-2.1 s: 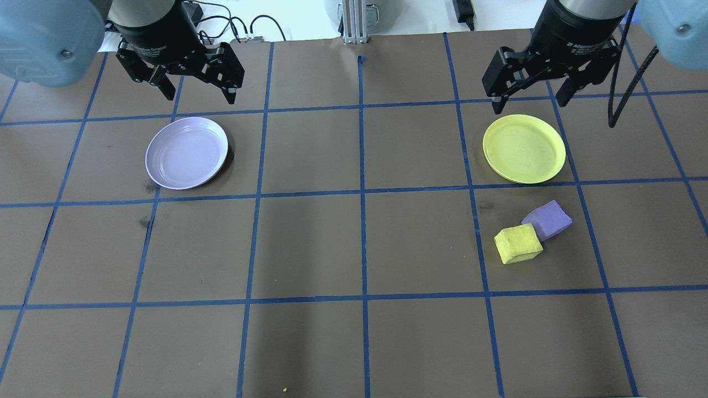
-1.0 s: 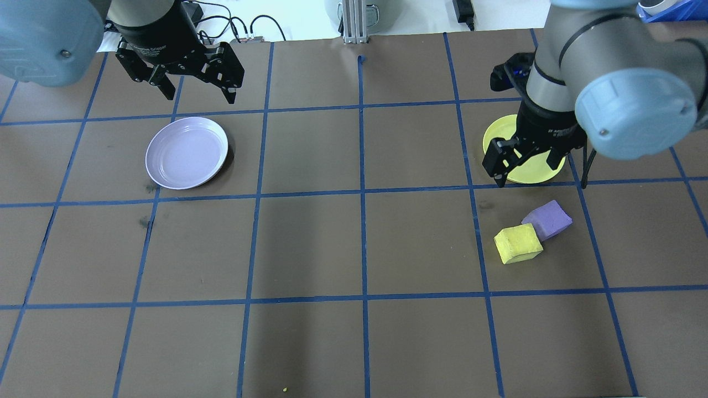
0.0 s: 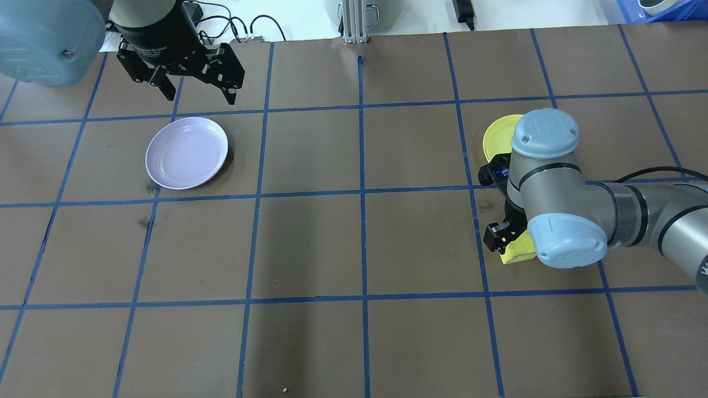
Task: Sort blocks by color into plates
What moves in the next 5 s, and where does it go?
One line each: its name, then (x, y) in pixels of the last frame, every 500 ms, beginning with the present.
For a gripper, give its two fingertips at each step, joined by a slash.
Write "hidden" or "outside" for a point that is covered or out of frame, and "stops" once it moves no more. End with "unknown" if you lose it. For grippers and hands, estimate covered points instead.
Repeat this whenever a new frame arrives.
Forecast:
yellow foam block: (518, 243) (519, 244) (519, 244) (519, 244) (517, 234) (518, 201) (530, 153) (535, 139) (534, 145) stops
right gripper: (501, 253)/(543, 238) (503, 252)/(544, 238) (502, 254)/(542, 240) (502, 255)/(539, 242) (503, 243)/(537, 230) (508, 208)/(540, 194) (519, 158)/(550, 146) (524, 144)/(554, 134) (524, 151)/(558, 140) (525, 156)/(565, 145) (528, 194)/(567, 177)

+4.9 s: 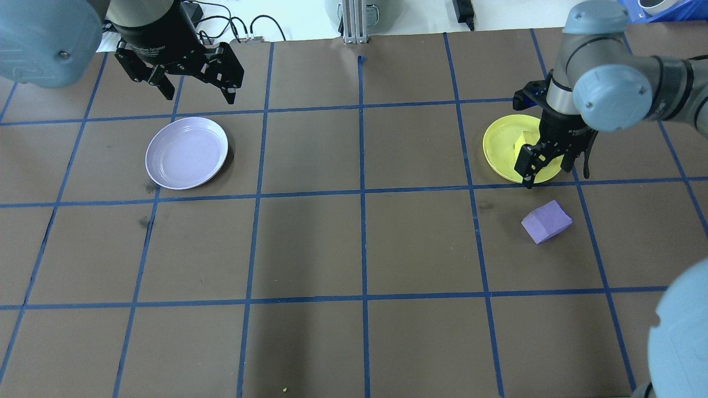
purple foam block: (547, 221) (547, 221) (545, 221) (517, 211) (467, 211) (390, 215) (340, 218) (328, 219) stops
left gripper: (170, 98)/(232, 103) (170, 98)/(232, 103) (170, 98)/(232, 103) (170, 98)/(231, 102) (170, 98)/(231, 102) (170, 98)/(231, 103) (166, 98)/(226, 102) (159, 98)/(220, 101) (178, 102)/(239, 101) (237, 132)/(296, 121) (280, 176)/(334, 158)
right gripper: (528, 187)/(568, 170) (531, 222)/(566, 205) (531, 233)/(563, 213) (503, 220)/(535, 204) (452, 216)/(485, 205) (375, 218)/(408, 211) (323, 219)/(357, 215) (309, 220)/(351, 216) (375, 188)/(422, 182) (467, 139)/(522, 133) (510, 101)/(575, 96)

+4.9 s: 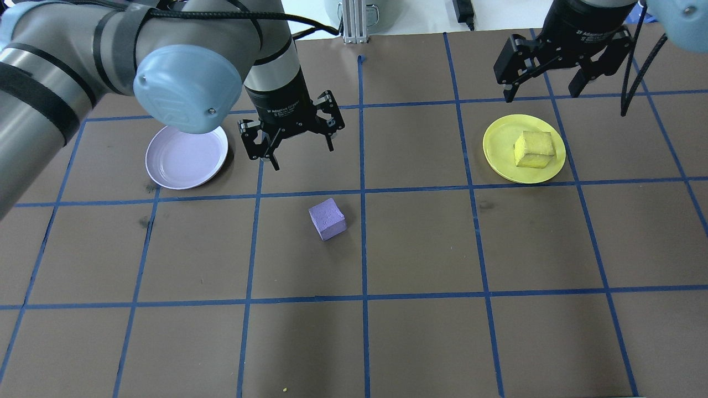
purple foam block: (327, 219) (327, 219) (327, 219) (327, 219) (329, 220) (334, 213) (300, 186) (241, 151) (190, 127) (180, 135) (181, 144)
left gripper: (277, 169)/(332, 150) (292, 201)/(342, 186) (304, 219)/(352, 205) (309, 225)/(355, 213) (314, 229)/(355, 219) (320, 221)/(351, 214) (285, 192)/(316, 188) (223, 153)/(257, 156) (169, 128)/(202, 138) (160, 135)/(190, 146) (159, 141)/(190, 152)

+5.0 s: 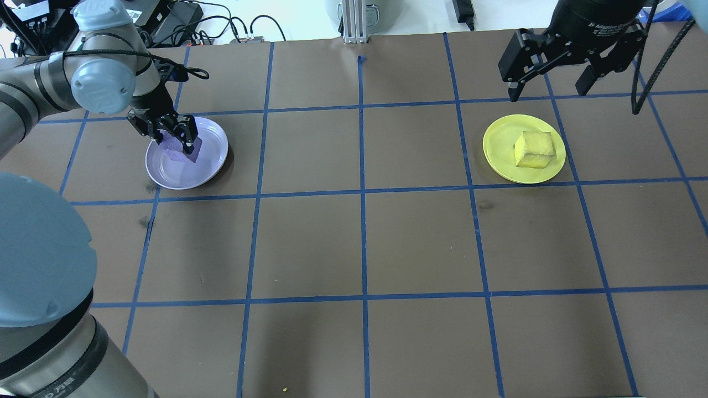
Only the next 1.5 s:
purple foam block: (181, 144) (197, 144) stops
left gripper: (159, 142)/(190, 153) (150, 130)/(192, 136) (173, 115)/(223, 116) (195, 114)/(252, 112)

